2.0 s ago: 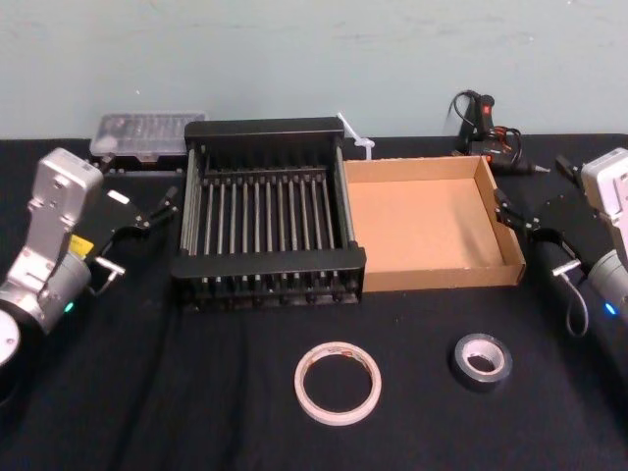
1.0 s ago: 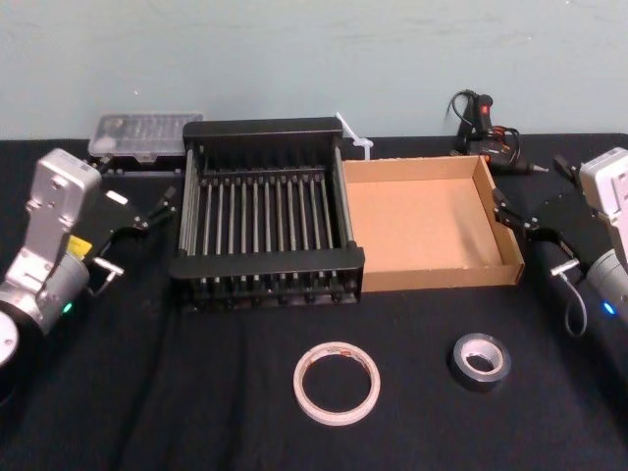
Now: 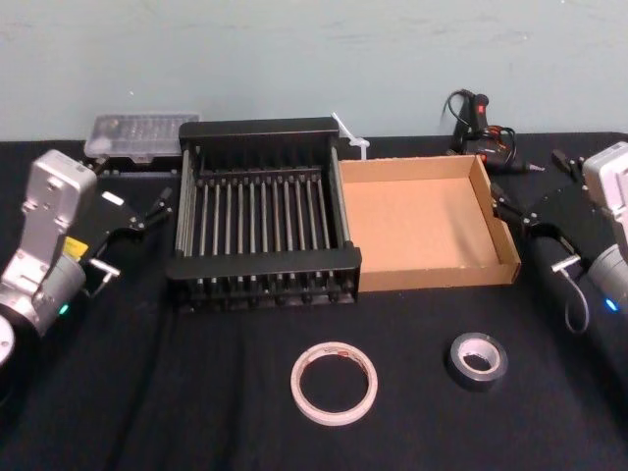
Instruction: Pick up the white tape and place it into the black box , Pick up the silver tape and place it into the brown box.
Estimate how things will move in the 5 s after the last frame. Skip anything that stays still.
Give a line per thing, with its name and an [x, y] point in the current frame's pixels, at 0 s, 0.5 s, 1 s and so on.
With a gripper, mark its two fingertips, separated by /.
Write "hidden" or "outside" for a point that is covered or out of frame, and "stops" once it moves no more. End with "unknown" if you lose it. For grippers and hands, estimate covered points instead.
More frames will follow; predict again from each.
robot's right gripper: [504, 186]/[562, 158] [515, 201]/[572, 173] [511, 252]/[564, 224] [498, 298]/[547, 271] [489, 328]/[535, 299] [487, 348]/[531, 316] [483, 352]/[527, 321] [481, 352]/[524, 321] [480, 352]/[523, 321] [484, 348]/[519, 323] [495, 341]/[510, 330]

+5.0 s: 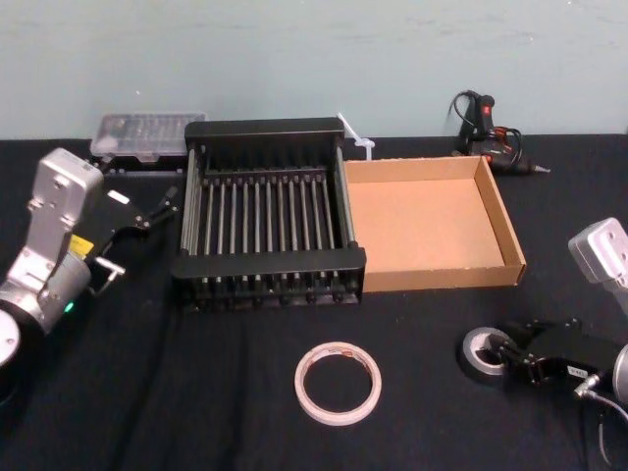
silver tape roll: [489, 355] [492, 355] [489, 341] [481, 278] [468, 235] [452, 215] [449, 225] [449, 239] stops
robot's right gripper: [495, 341]/[510, 330] [501, 339]/[508, 333] [500, 326]/[507, 321] [499, 263]/[507, 258] [486, 221]/[495, 218] [470, 201]/[478, 198] [468, 200]/[476, 197] [456, 203]/[484, 193] [447, 207]/[495, 190] [438, 228]/[485, 204] [400, 294]/[438, 254]

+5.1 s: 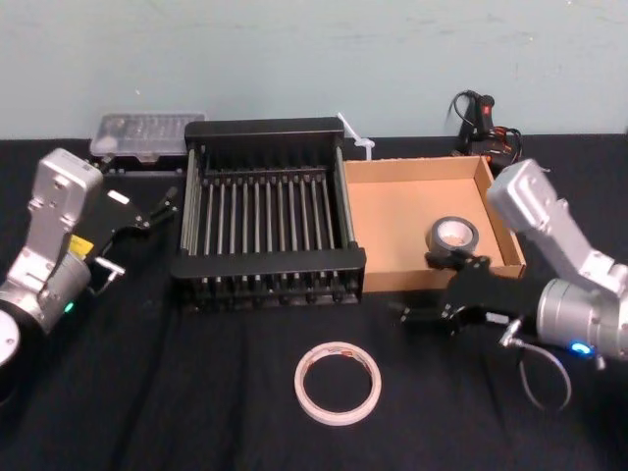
robot's right gripper: [392, 306]/[427, 264] [360, 341]/[391, 294] [344, 354]/[374, 306] [338, 358]/[367, 310] [337, 365]/[365, 317] [334, 371]/[362, 323] [334, 371]/[362, 323] [335, 367]/[360, 325] [342, 356]/[354, 336] [349, 348]/[352, 343] [349, 348]/[352, 343]

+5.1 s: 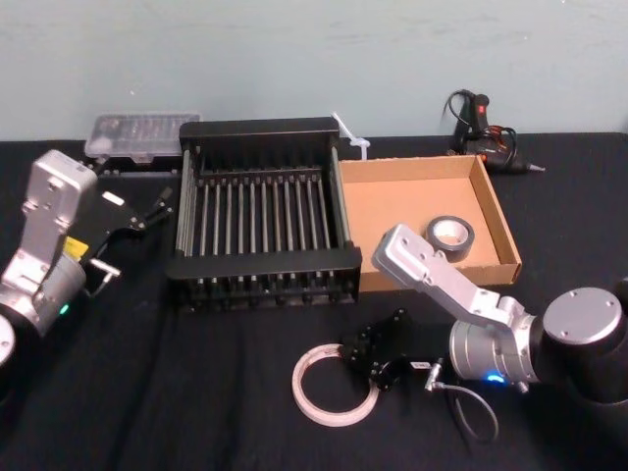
white tape roll: [336, 385] [370, 362] [405, 317] [436, 263] [403, 215] [356, 196] [320, 191] [306, 190] [303, 209] [300, 232] [300, 232]
robot's right gripper: [349, 349]/[352, 344] [374, 331]/[377, 327] [445, 300]/[449, 295] [459, 236]/[464, 233] [422, 190]/[426, 187] [372, 169]/[376, 166] [337, 168]/[340, 164] [325, 165]/[329, 161] [321, 168]/[331, 159] [310, 177]/[340, 150] [316, 173]/[357, 138]

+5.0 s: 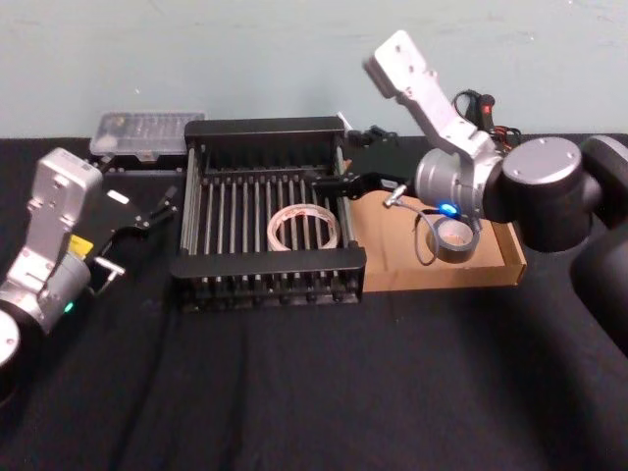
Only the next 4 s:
robot's right gripper: [312, 176]/[352, 141] [393, 143]/[445, 110] [439, 193]/[496, 162] [446, 207]/[503, 178] stops

